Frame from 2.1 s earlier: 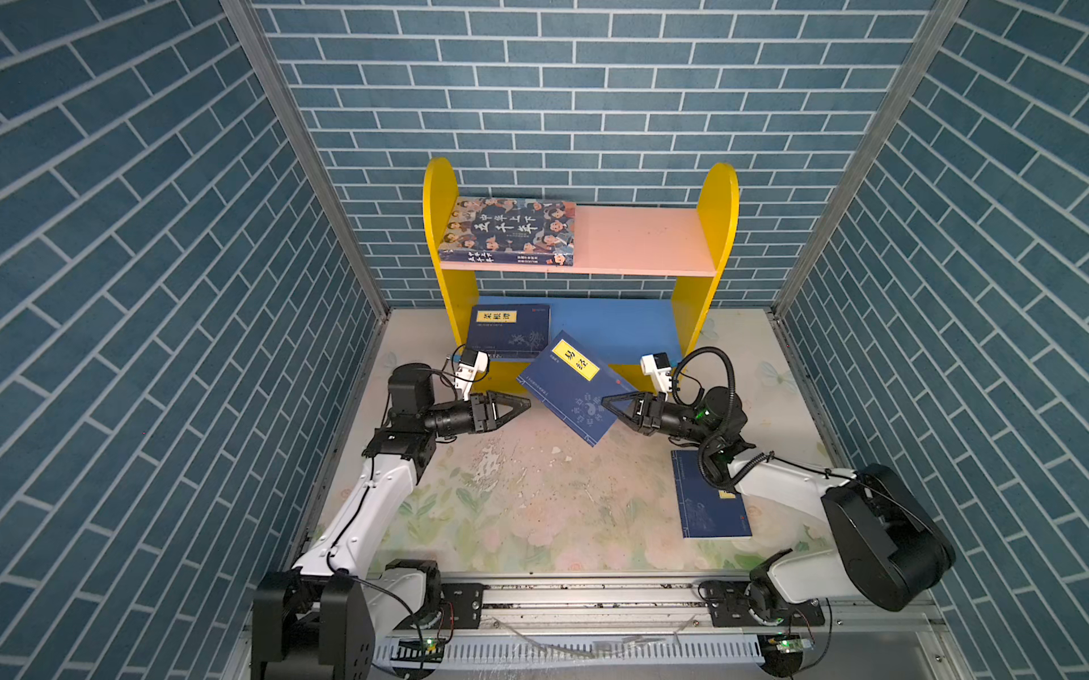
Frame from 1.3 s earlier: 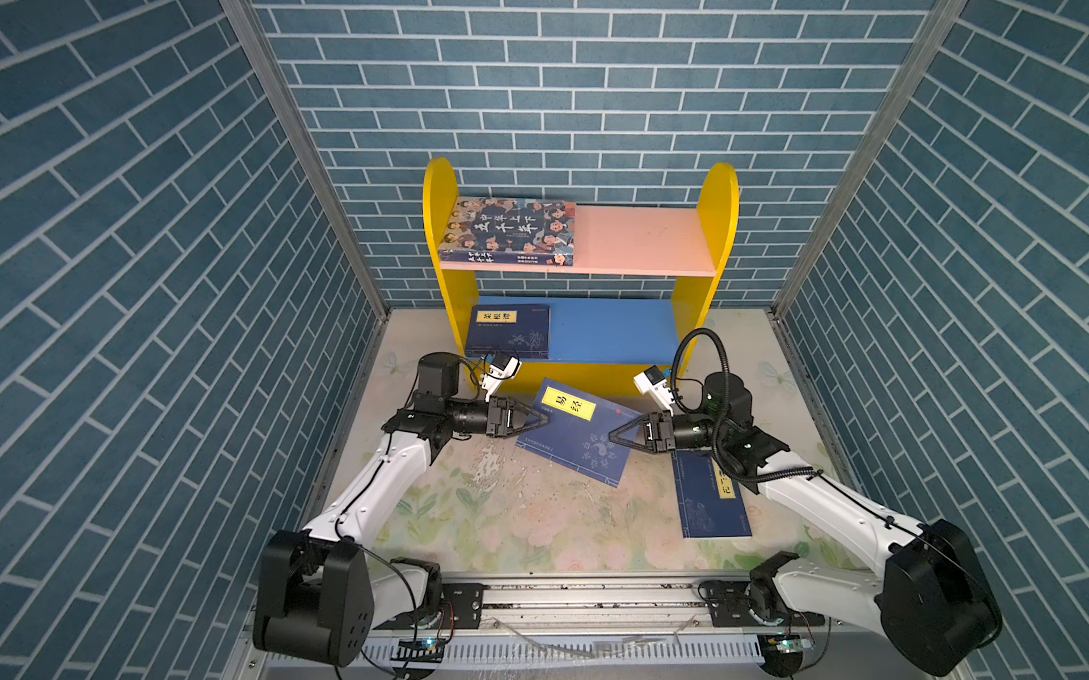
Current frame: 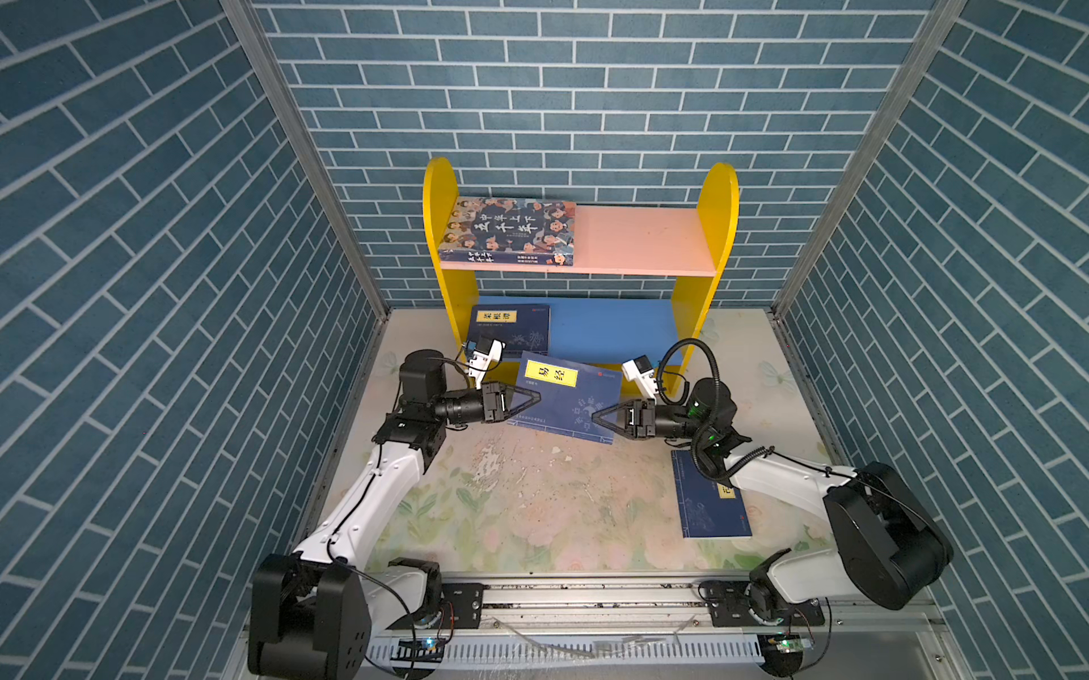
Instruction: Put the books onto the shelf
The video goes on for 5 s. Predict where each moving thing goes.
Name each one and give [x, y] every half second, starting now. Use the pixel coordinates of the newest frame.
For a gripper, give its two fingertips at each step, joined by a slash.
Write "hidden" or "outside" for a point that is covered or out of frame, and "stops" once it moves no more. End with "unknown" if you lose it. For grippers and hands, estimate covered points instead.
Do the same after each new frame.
navy book with two-character label: [567, 398] [560, 391] [555, 357] [543, 344] [540, 338] [536, 332] [534, 330] [534, 330] [532, 331] [527, 329] [522, 329]
robot's left gripper: [538, 397]/[539, 396] [492, 391]/[505, 385] stops
robot's right gripper: [593, 417]/[593, 418] [587, 407]/[587, 408] [578, 373]/[578, 374] [564, 354]/[564, 355] [557, 345]/[558, 347] [553, 339]/[554, 340] [554, 336]/[562, 343] [564, 337]/[571, 343] [565, 338]/[567, 339] [561, 333]/[563, 334] [554, 333]/[556, 334]

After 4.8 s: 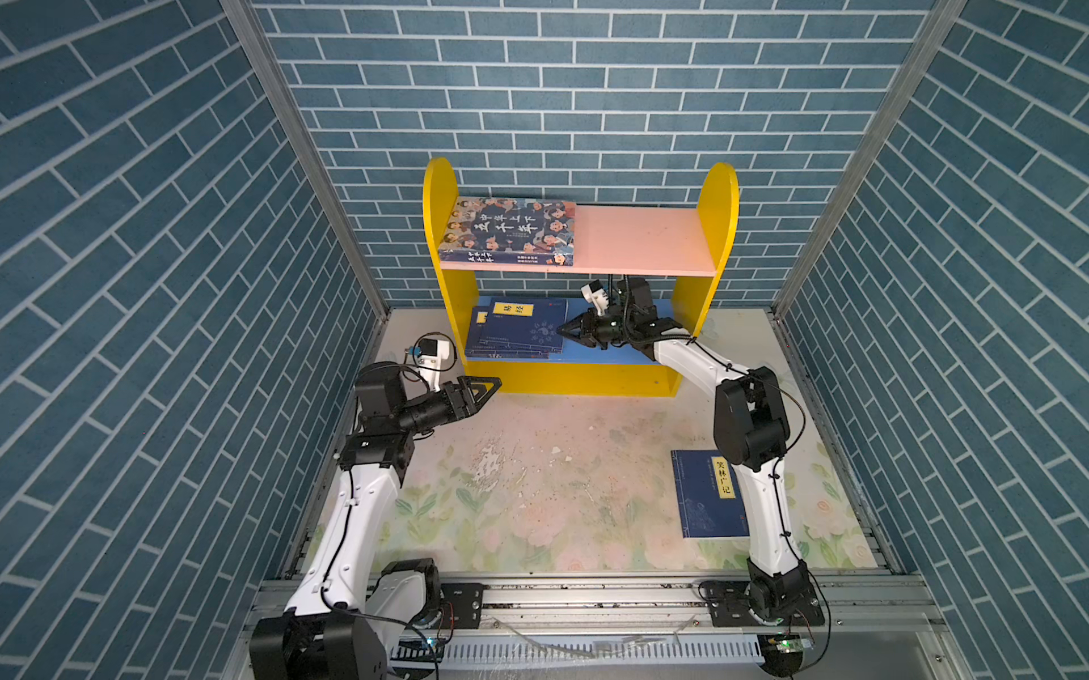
robot's right gripper: [557, 331]/[558, 332] [553, 336]/[555, 337] [547, 333]/[548, 335] [545, 332]/[546, 334] [543, 331]/[544, 332] [541, 331]/[542, 332] [540, 332]/[542, 334] [536, 328]/[546, 335] [554, 331]/[567, 338] [574, 355]/[587, 363] [587, 400]/[601, 404]

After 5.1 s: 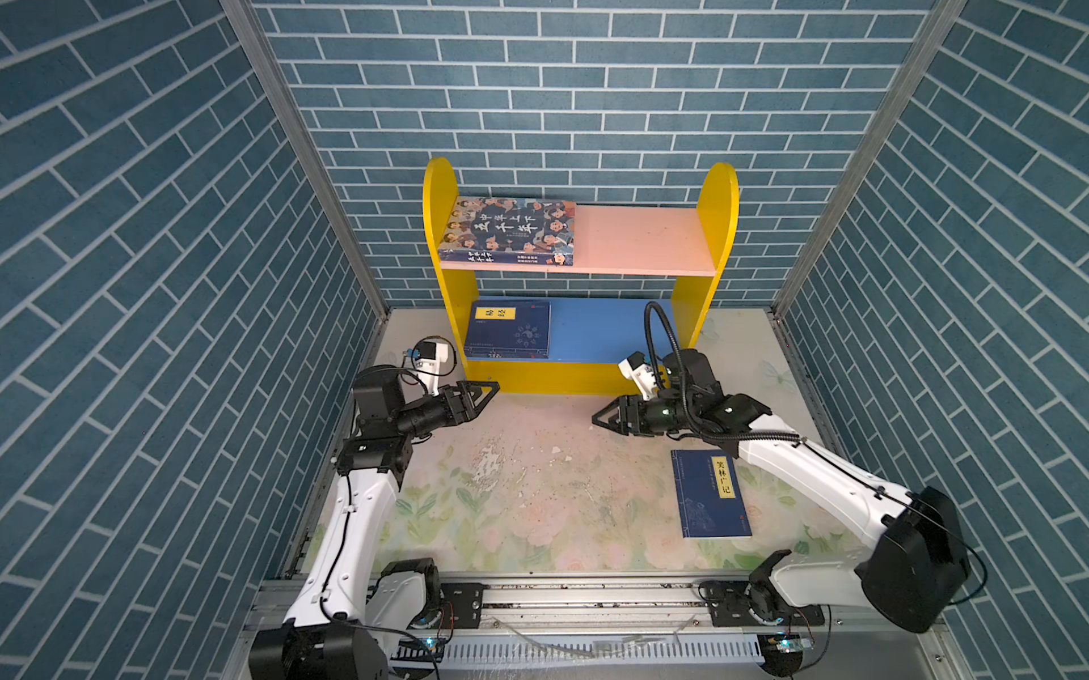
navy book with four-character label: [710, 493] [710, 493] [710, 493] [710, 493] [710, 493] [684, 488] [660, 484] [656, 483] [618, 479] [609, 478] [605, 478]
robot's left gripper: [481, 389]/[497, 386] [486, 393]/[502, 390] [517, 412]/[534, 416] [520, 425]/[539, 427] [525, 426]/[543, 427] [534, 432]/[551, 431] [550, 441]/[567, 444] [558, 451]/[574, 454] [550, 462]/[569, 465] [552, 470]/[569, 472] [557, 477]/[574, 478]
robot's right gripper: [595, 418]/[610, 420] [660, 445]/[683, 452] [727, 458]/[750, 478] [720, 465]/[743, 487] [716, 475]/[740, 497] [688, 478]/[712, 496] [668, 476]/[695, 489] [663, 475]/[689, 487] [616, 464]/[639, 469] [620, 476]/[644, 481] [614, 482]/[636, 488]

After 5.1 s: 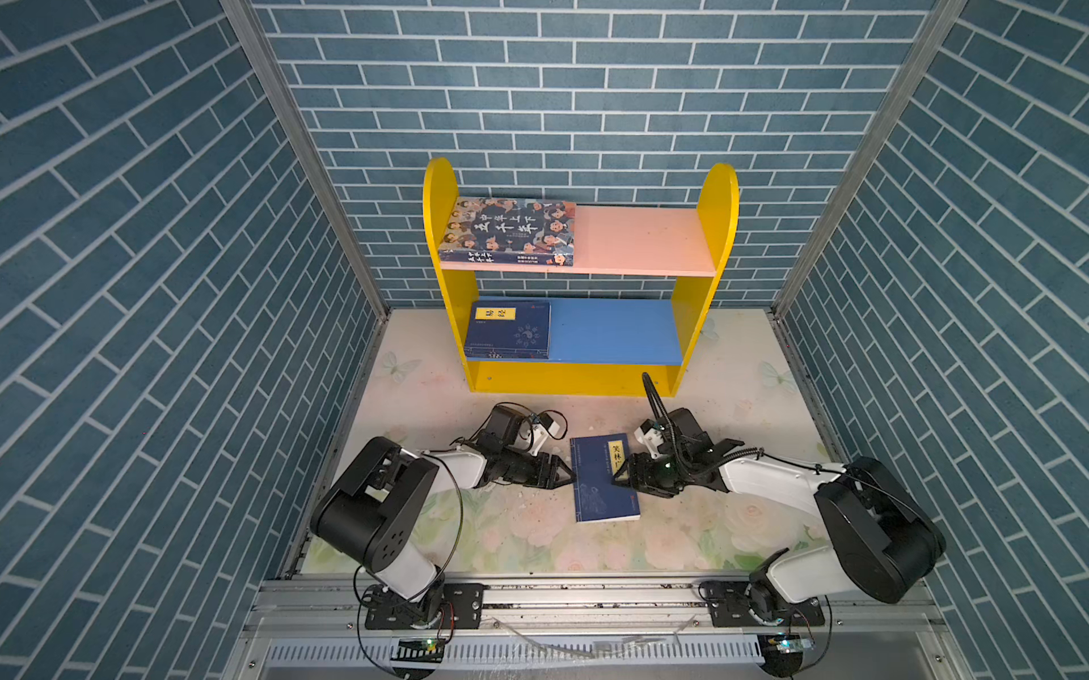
navy book with four-character label: [604, 478] [597, 474] [597, 476] [602, 476] [606, 459] [605, 447] [598, 439] [586, 430] [576, 419] [565, 408] [546, 375]
robot's left gripper: [559, 478]/[575, 479] [568, 479]/[583, 481] [568, 478]/[584, 480] [560, 474]/[578, 478] [547, 446]/[562, 449] [541, 435]/[555, 438] [557, 435]/[566, 433] [564, 425]/[568, 423] [565, 422]/[566, 421] [554, 392]/[556, 392] [525, 360]/[527, 359]
robot's right gripper: [613, 482]/[634, 489] [609, 480]/[624, 487] [614, 483]/[617, 485] [616, 483]/[618, 483] [621, 464]/[622, 465] [624, 453]/[625, 453] [617, 444]/[618, 444] [608, 447]/[609, 447] [603, 442]/[609, 445] [623, 431]/[634, 434] [608, 419]/[614, 425]

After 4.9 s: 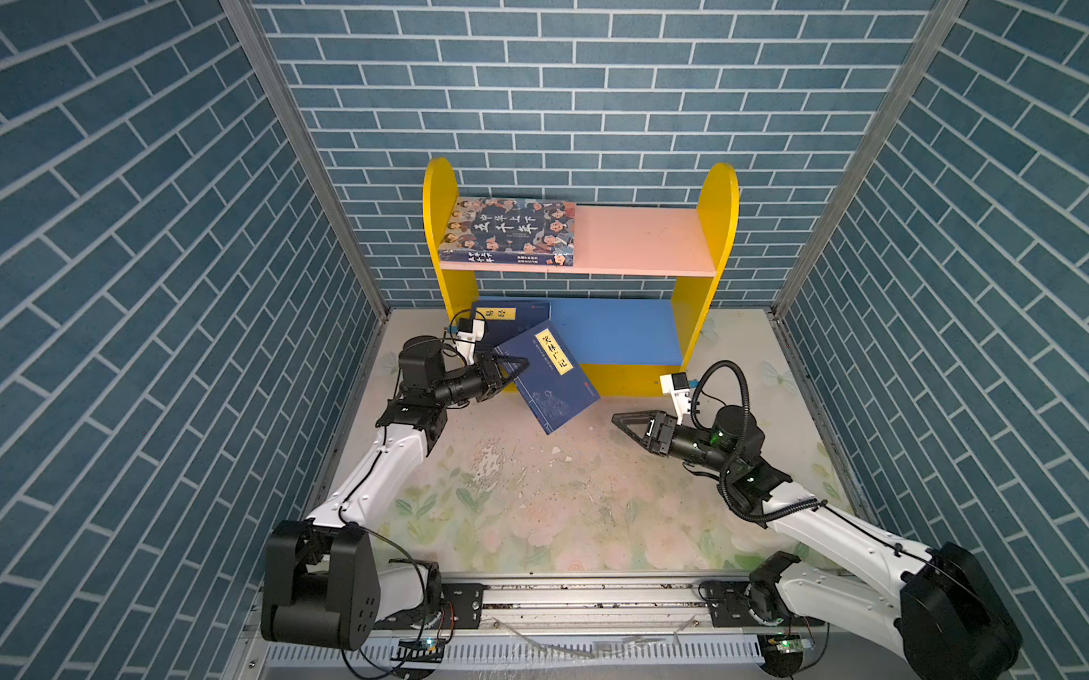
navy book with four-character label: [546, 377] [546, 362] [544, 360] [544, 362] [555, 365] [564, 395] [560, 399] [556, 387] [550, 372] [548, 368] [546, 346]
robot's left gripper: [526, 364]/[528, 362] [523, 353]/[524, 351] [521, 351]/[522, 350] [521, 355]/[522, 354] [516, 374]/[524, 366] [521, 387]/[530, 382] [539, 398]/[541, 397] [537, 390]/[538, 389] [530, 371]/[531, 370] [521, 378]/[527, 375] [474, 371]/[491, 365]
robot's right gripper: [614, 418]/[619, 424] [585, 413]/[589, 419] [572, 392]/[572, 397] [567, 385]/[567, 387] [578, 385]/[578, 386] [597, 410]/[596, 410] [596, 413]/[596, 413] [597, 408]/[597, 410] [588, 404]/[587, 407] [582, 399]/[582, 400] [577, 371]/[578, 373]

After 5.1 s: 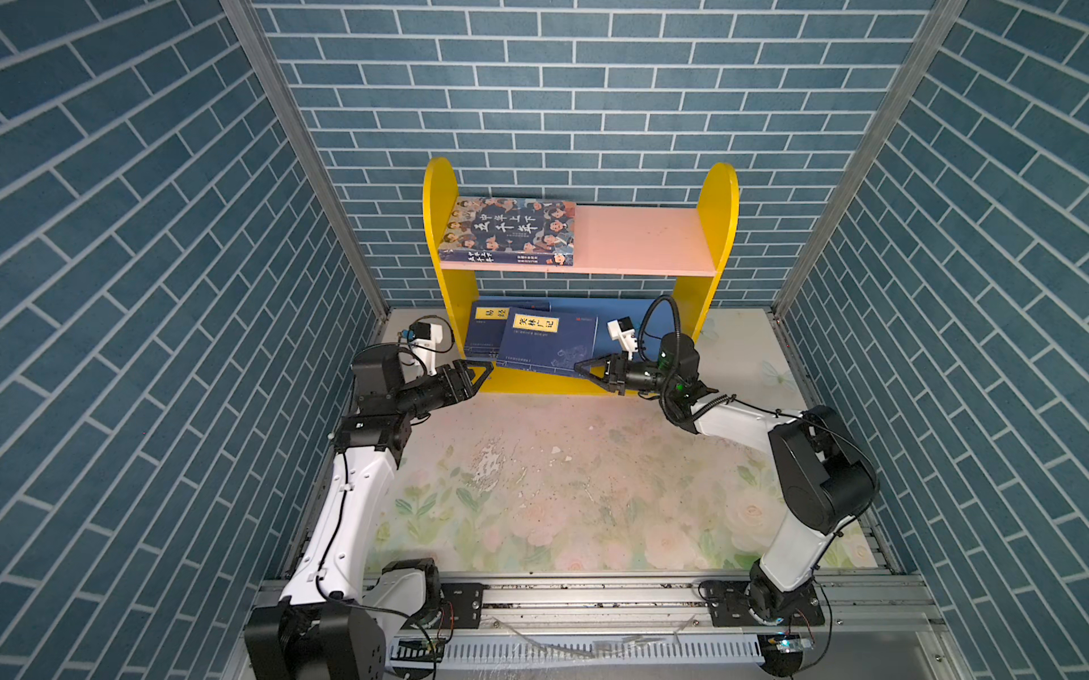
navy book with four-character label: [546, 342] [538, 331] [532, 328] [528, 328] [529, 328] [528, 328] [525, 326] [521, 327] [515, 328] stops
robot's right gripper: [575, 367]/[576, 368] [562, 352]/[562, 353] [554, 343]/[555, 345] [551, 342]/[554, 348] [555, 342]/[562, 350] [558, 338]/[562, 342] [559, 335]/[560, 337] [553, 336]/[554, 337] [545, 336]/[546, 337] stops

